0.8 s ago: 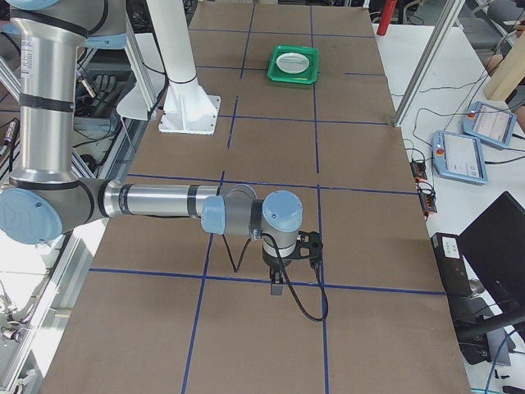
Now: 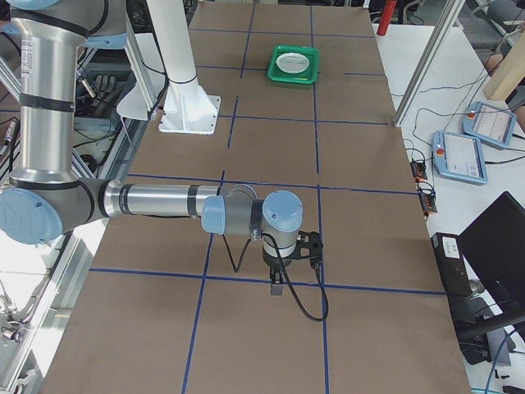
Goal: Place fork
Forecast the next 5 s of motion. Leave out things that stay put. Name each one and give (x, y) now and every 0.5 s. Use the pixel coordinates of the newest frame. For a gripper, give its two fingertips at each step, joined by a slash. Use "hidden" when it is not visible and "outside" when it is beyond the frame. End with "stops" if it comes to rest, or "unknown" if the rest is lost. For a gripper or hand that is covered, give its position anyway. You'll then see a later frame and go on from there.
pale plastic fork: (292, 62) (292, 62) (292, 62) (292, 62) (292, 62) (292, 61) (292, 58) (292, 54) (294, 49) stops
robot's left gripper: outside/(295, 1) (301, 19)/(299, 27) (294, 44)/(293, 51) (291, 59)/(290, 66) (291, 63)/(290, 69) (291, 64)/(290, 68) (291, 65)/(291, 66) (290, 58)/(289, 59) (293, 52)/(292, 53) (293, 50)/(292, 53) (295, 43)/(293, 50)

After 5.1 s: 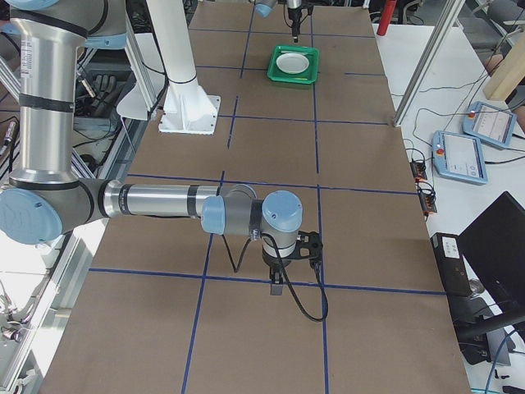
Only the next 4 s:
robot's left gripper: (297, 39)/(295, 46) (306, 18)/(302, 24) outside/(302, 6) outside/(293, 2) outside/(286, 3) stops

